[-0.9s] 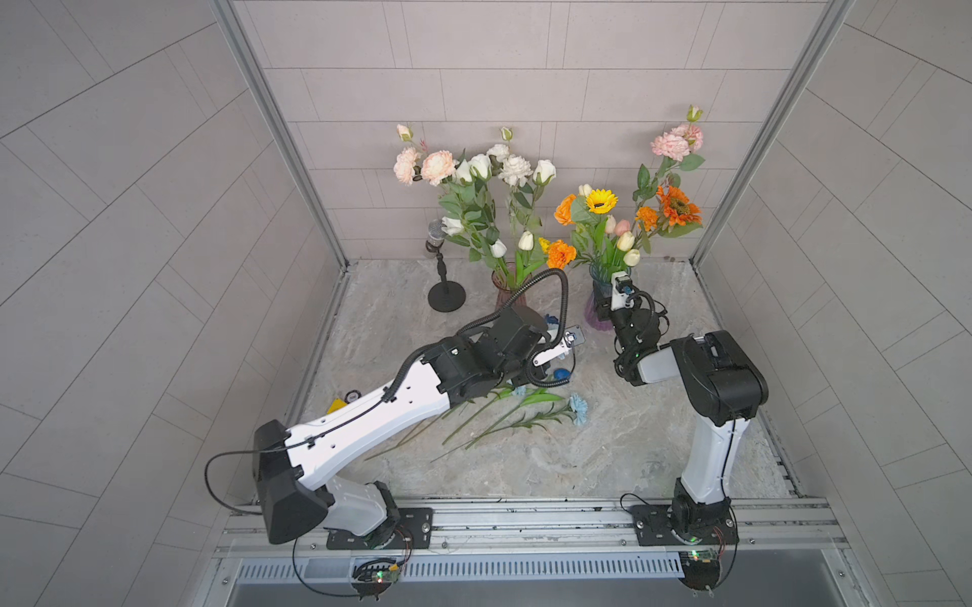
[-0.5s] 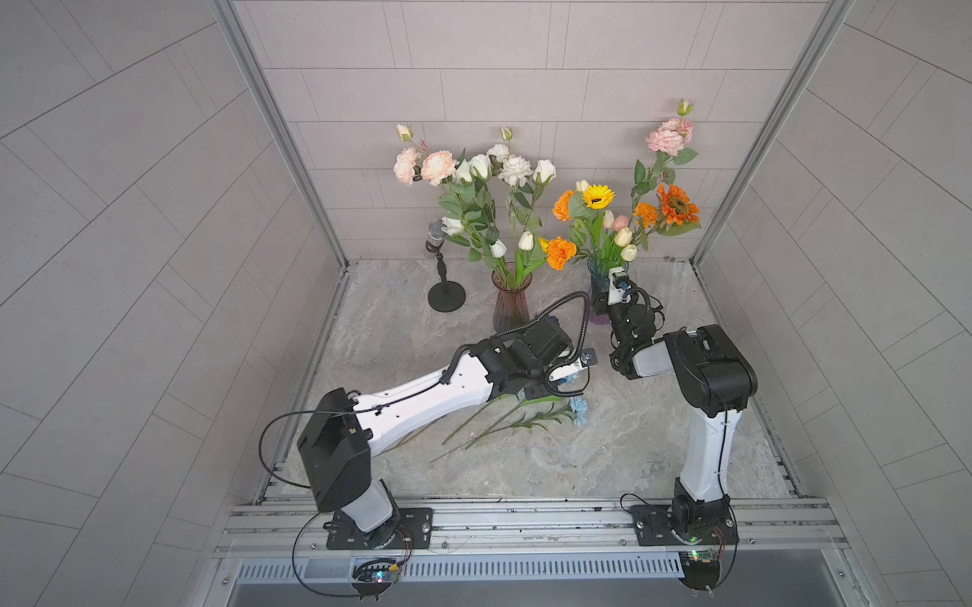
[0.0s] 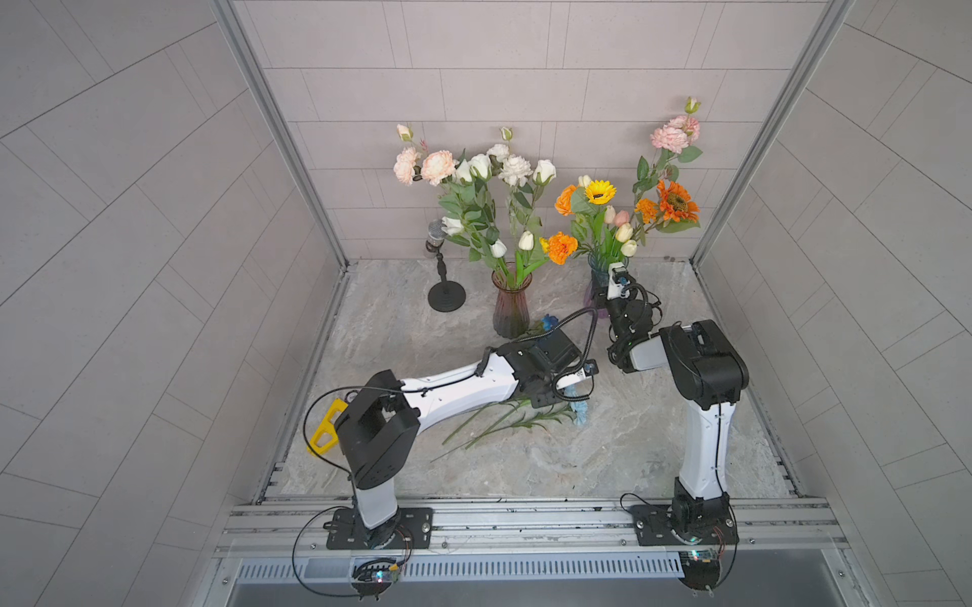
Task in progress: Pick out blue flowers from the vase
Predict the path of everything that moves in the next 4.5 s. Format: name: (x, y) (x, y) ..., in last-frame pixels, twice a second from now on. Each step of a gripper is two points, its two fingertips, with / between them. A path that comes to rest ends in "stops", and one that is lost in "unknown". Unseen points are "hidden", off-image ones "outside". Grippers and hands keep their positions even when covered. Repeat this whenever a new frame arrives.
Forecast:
orange, yellow and pink bouquet: (627, 209) (627, 209) (638, 209) (647, 212) stops
left gripper: (562, 366)/(576, 393) (554, 367)/(571, 390) (518, 326)/(544, 349) (489, 325)/(518, 346) (424, 323)/(460, 337) (374, 337)/(420, 337) (358, 356)/(404, 349) (374, 338)/(417, 335) stops
right gripper: (594, 284)/(624, 276) (594, 284)/(624, 276) (592, 287)/(623, 278) (595, 296)/(627, 281) (606, 300)/(649, 290) (648, 315)/(691, 313) (643, 346)/(683, 343) (632, 339)/(672, 334) (630, 338)/(671, 336) (635, 343)/(676, 341)

